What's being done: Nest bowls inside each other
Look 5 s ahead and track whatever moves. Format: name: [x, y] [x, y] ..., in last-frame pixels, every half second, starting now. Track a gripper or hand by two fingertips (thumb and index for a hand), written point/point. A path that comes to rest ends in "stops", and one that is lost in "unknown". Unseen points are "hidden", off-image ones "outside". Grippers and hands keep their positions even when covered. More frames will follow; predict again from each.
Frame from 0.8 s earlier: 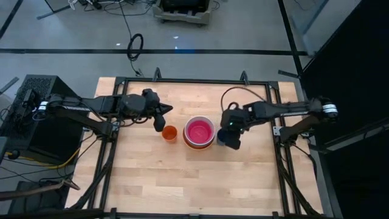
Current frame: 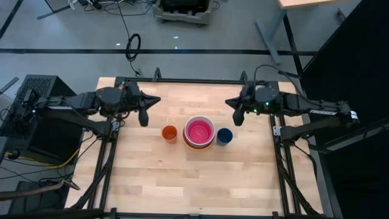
wooden desk with gray legs: [304, 7] [288, 7] [265, 8] [246, 8] [242, 9] [238, 9] [235, 10] [231, 10] [214, 12] [193, 11] [172, 10]
coiled black cable: [133, 46] [135, 46] [135, 46] [135, 46] [134, 46] [134, 46] [134, 46] [135, 46] [129, 48] [108, 48] [90, 44]
hand on the left: outside outside outside outside outside outside outside outside outside [274, 1]/[279, 4] [253, 3]/[256, 8]
robot's left gripper: [160, 100]/[160, 100] [141, 94]/[141, 94] [145, 100]/[145, 100] [141, 103]/[141, 103] [141, 107]/[141, 107] [136, 108]/[136, 108] [132, 108]/[132, 108] [135, 112]/[135, 112] [143, 118]/[143, 118] [148, 122]/[148, 122] [152, 126]/[152, 126]
robot's right gripper: [226, 107]/[226, 107] [231, 107]/[231, 107] [231, 105]/[231, 105] [234, 106]/[234, 106] [244, 111]/[244, 111] [258, 108]/[258, 108] [259, 110]/[259, 110] [255, 111]/[255, 111] [246, 117]/[246, 117] [243, 121]/[243, 121] [240, 125]/[240, 125]

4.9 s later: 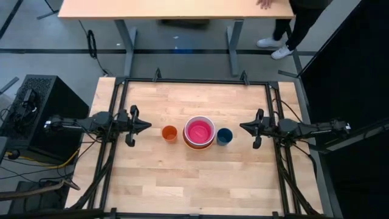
wooden desk with gray legs: [176, 10] [154, 11] [140, 11] [135, 12] stops
coiled black cable: [92, 44] [82, 42] [63, 45] [61, 45] [62, 45] [59, 47] [61, 45] [63, 44] [60, 45] [70, 53] [80, 61]
hand on the left: [257, 4]/[261, 8] [237, 2]/[236, 7] [247, 16]/[246, 24] [252, 32]/[250, 41] [215, 39]/[213, 45] [157, 39]/[153, 44] [102, 21]/[96, 22] [54, 2]/[47, 1] [29, 1]/[22, 2] [35, 2]/[30, 4] [41, 3]/[38, 5]
hand on the right: outside outside outside [226, 1]/[231, 5] outside outside outside [198, 3]/[206, 8] [164, 4]/[173, 13] [178, 3]/[187, 10] [191, 3]/[201, 7]

